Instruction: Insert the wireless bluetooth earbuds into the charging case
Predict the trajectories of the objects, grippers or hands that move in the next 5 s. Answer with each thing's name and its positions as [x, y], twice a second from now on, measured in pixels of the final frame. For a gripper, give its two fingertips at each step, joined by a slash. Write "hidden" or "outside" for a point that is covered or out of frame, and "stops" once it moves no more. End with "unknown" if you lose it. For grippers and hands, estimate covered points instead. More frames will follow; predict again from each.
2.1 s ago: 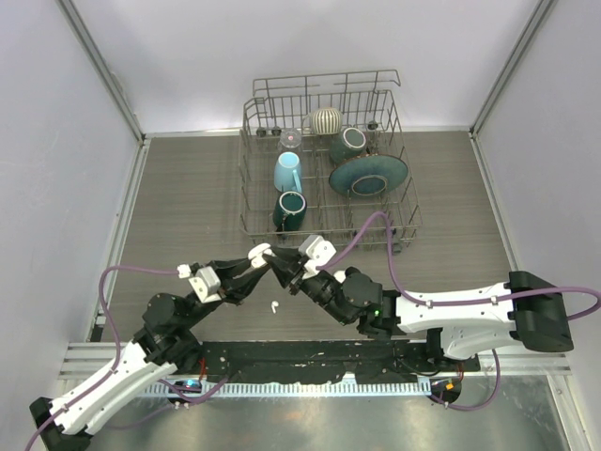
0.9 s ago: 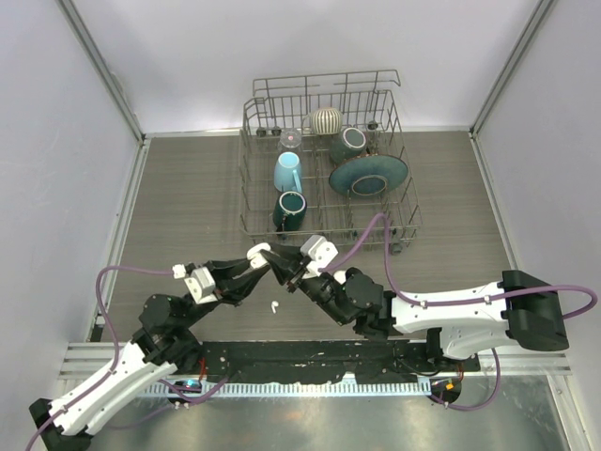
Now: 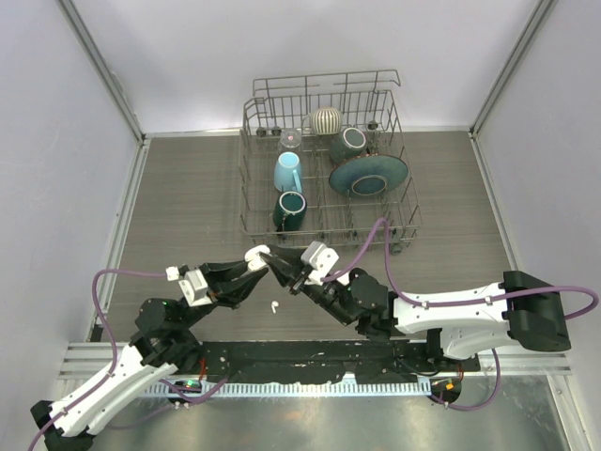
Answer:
white charging case: [256, 256] [256, 255] [256, 255] [257, 260] [258, 266] stops
white stemmed earbud: hidden hidden [266, 256] [269, 258] [272, 260] [278, 258] [277, 264] [271, 274] [270, 269] stops
robot's left gripper: [261, 258]/[265, 266] [261, 258]/[265, 266] [259, 256]/[264, 263] [260, 260]/[265, 267] [261, 266]/[266, 275] stops
robot's right gripper: [262, 253]/[267, 246] [263, 258]/[268, 251] [263, 260]/[268, 253] [264, 258]/[268, 251] [269, 262]/[273, 254] [272, 264]/[275, 257] [275, 266]/[278, 258] [269, 278]/[271, 269] [268, 269]/[270, 261] stops

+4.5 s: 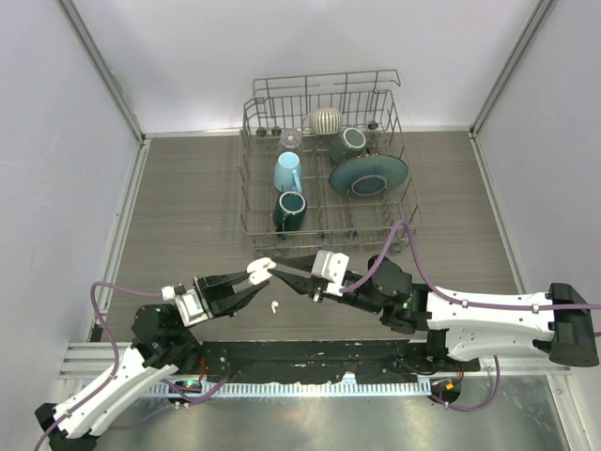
white charging case: [260, 270] [259, 268] [257, 266] [256, 265] [256, 265] [255, 266] [253, 264] [253, 261] [250, 259] [248, 256] [250, 251]
robot's left gripper: [263, 270]/[267, 279] [262, 269]/[266, 278] [261, 267]/[266, 276] [261, 266]/[265, 274] [261, 266]/[265, 275] [259, 265]/[263, 274] [256, 262]/[261, 271] [257, 260]/[262, 268] [254, 258]/[259, 266] [252, 255]/[257, 264] [253, 251]/[258, 258]
robot's right gripper: [269, 268]/[272, 260] [269, 269]/[272, 261] [267, 268]/[270, 260] [265, 267]/[267, 259] [263, 267]/[265, 259] [263, 268]/[265, 260] [262, 266]/[265, 258] [262, 264]/[265, 256] [261, 280]/[274, 248] [283, 252]/[308, 227] [294, 252]/[316, 246]

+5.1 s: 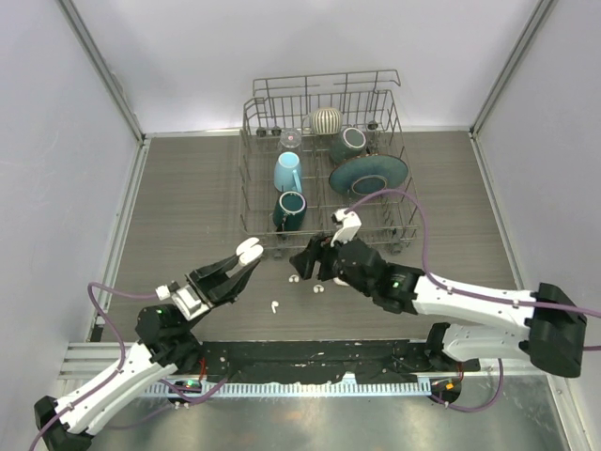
white charging case: [250, 251] [245, 250] [240, 248] [236, 247] stops
robot's left gripper: [252, 250]/[258, 258] [237, 245]/[244, 252] stops
robot's right gripper: [292, 259]/[313, 255] [275, 294]/[295, 291] [273, 299]/[289, 300] [271, 299]/[284, 299] [269, 300]/[282, 300] stops

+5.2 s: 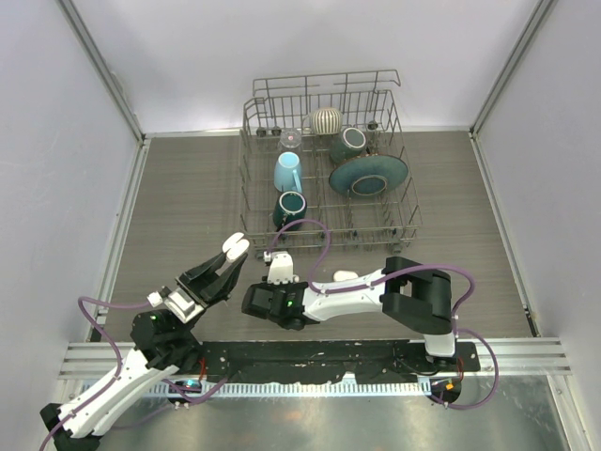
white stemmed earbud: hidden hidden hidden hidden hidden [302, 266] [281, 254] [254, 251] hidden hidden hidden
robot's left gripper: [238, 245]/[245, 252] [238, 245]/[245, 252] [238, 245]/[245, 252] [239, 246]/[245, 252] [238, 245]/[245, 252] [238, 245]/[245, 252] [244, 246]/[251, 253] [249, 248]/[255, 256] stops
robot's right gripper: [271, 302]/[278, 301] [268, 302]/[279, 300] [269, 303]/[279, 301] [274, 302]/[277, 301] [295, 293]/[298, 293] [304, 261]/[308, 260] [285, 243]/[288, 241] [253, 250]/[256, 247] [243, 252]/[246, 248] [243, 248]/[246, 244] [241, 246]/[244, 243]

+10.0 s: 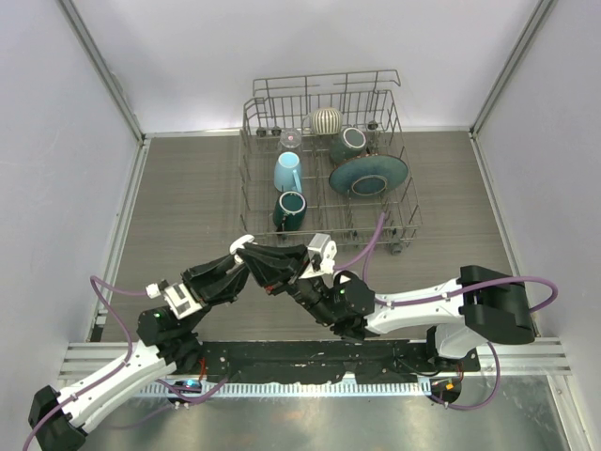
white charging case: [242, 247] [249, 248] [250, 248] [257, 252] [272, 263] [276, 265] [274, 270] [271, 279] [268, 289] stops
robot's left gripper: [248, 248]/[254, 256] [252, 248]/[258, 255] [248, 247]/[254, 254] [259, 252]/[265, 260] [277, 264]/[280, 273] [280, 266]/[284, 274] [274, 271]/[278, 276] [261, 283]/[265, 282] [263, 293]/[267, 291] [260, 291]/[271, 286] [242, 288]/[263, 278]
robot's right gripper: [240, 247]/[243, 243] [247, 250]/[251, 245] [250, 255]/[271, 235] [283, 204]/[314, 193] [274, 226]/[305, 213] [283, 257]/[308, 245] [336, 242]/[362, 244] [335, 244]/[362, 247] [333, 246]/[360, 248] [332, 247]/[360, 249] [341, 253]/[372, 256]

